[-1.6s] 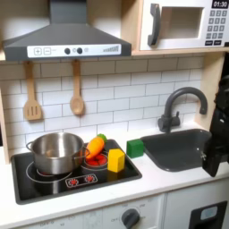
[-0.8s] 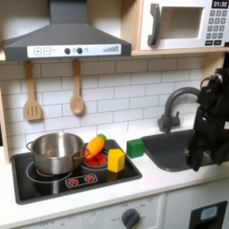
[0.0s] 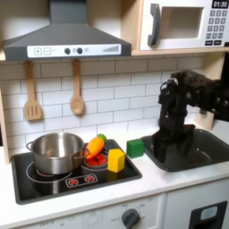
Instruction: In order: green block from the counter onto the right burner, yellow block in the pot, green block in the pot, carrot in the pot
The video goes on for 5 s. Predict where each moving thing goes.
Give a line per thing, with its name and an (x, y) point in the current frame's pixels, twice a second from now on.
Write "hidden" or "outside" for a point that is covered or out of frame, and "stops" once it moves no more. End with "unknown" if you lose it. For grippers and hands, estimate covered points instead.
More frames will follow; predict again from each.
gripper: (172, 152) (160, 147) (154, 141) (153, 141) (153, 141) (147, 143) (147, 146) (144, 145) (139, 145) (136, 148) (136, 149)

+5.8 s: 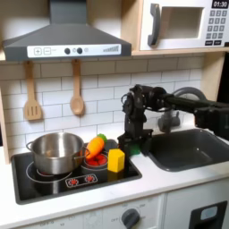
gripper: (134, 152) (133, 152) (133, 150) (133, 146) (134, 144) (132, 142) (129, 139) (128, 140) (132, 138) (130, 131) (133, 133)

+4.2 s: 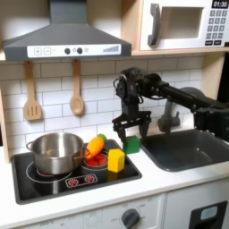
green block: (131, 145) (132, 145) (133, 145) (134, 145) (134, 145) (134, 146) (135, 147) (122, 151) (110, 154) (109, 155) (112, 152)
yellow block: (116, 160) (116, 160) (116, 160) (116, 160) (116, 160) (116, 160) (116, 160) (111, 164) (106, 167) stops
gripper: (132, 134) (129, 131) (135, 137) (135, 143) (132, 149) (133, 151) (134, 153) (122, 156) (108, 157) (107, 160) (115, 154)

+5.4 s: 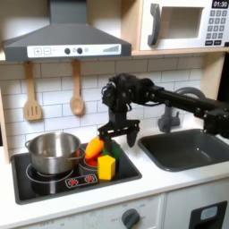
yellow block: (106, 167) (106, 167) (106, 167) (106, 167) (106, 167) (105, 167) (105, 168) (105, 168) (106, 168) (110, 166) (111, 155)
gripper: (119, 144) (118, 140) (113, 149) (110, 160) (106, 168) (105, 171) (107, 173) (108, 171) (106, 169) (111, 169) (113, 153)

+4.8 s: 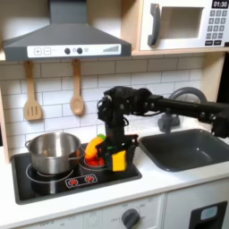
yellow block: (118, 160) (101, 147) (87, 138) (79, 134) (70, 138) (64, 140) (61, 153) (56, 154) (54, 154) stops
gripper: (117, 162) (103, 148) (86, 136) (78, 135) (68, 142) (62, 142) (60, 142) (64, 141) (80, 127) (100, 128) (110, 131)

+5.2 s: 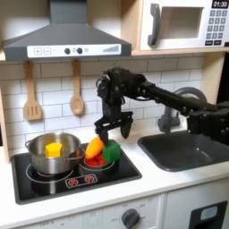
green block: (112, 152) (112, 152) (112, 152) (112, 153) (111, 149) (108, 138) (98, 132) (86, 133) (78, 136) (72, 134) (71, 133)
gripper: (113, 135) (116, 143) (114, 149) (110, 154) (112, 156) (109, 141) (98, 133) (84, 136) (76, 138) (69, 136) (68, 138)

